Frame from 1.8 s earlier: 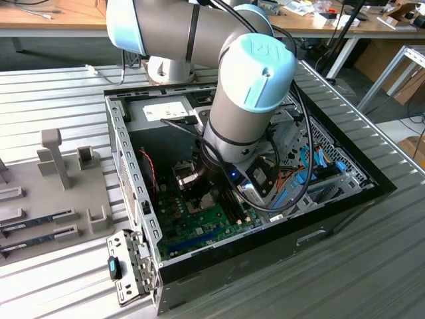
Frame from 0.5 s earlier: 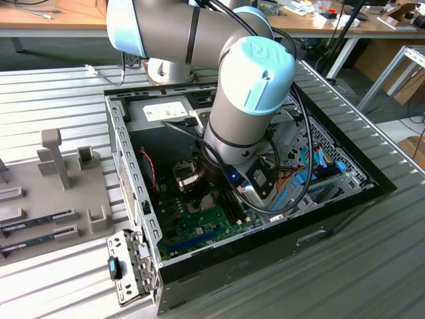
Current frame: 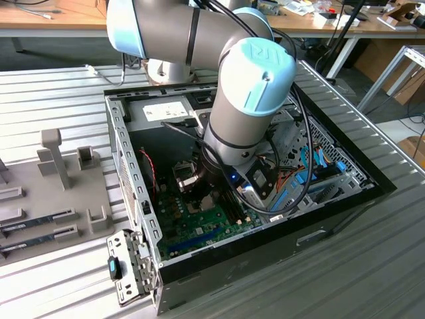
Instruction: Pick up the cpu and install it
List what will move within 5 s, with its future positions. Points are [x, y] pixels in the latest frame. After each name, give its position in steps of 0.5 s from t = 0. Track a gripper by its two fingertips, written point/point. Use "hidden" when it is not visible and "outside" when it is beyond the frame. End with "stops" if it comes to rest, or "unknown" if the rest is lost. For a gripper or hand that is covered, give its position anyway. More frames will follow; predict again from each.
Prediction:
silver square CPU chip: [206, 202] [206, 203] [206, 203] [205, 203] [203, 203] [200, 202] [198, 201] stops
gripper: [214, 198]/[197, 203] [214, 199]/[197, 204] [214, 199]/[197, 204] [213, 199]/[195, 204] [208, 199]/[191, 204] [206, 198]/[188, 203] stops

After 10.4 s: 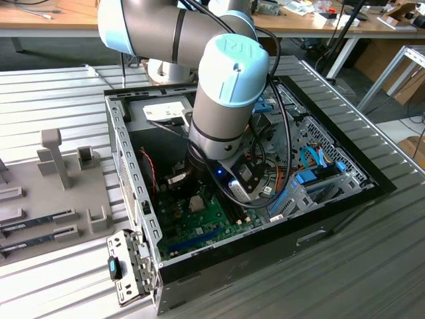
gripper: [207, 197]/[187, 203] [206, 197]/[188, 203] [204, 199]/[191, 203] [204, 198]/[191, 203] [204, 198]/[191, 203] [201, 198]/[193, 201] [197, 200]/[196, 200] [198, 197]/[197, 198] [198, 198]/[197, 198] [205, 198]/[193, 203] [202, 198]/[190, 203]

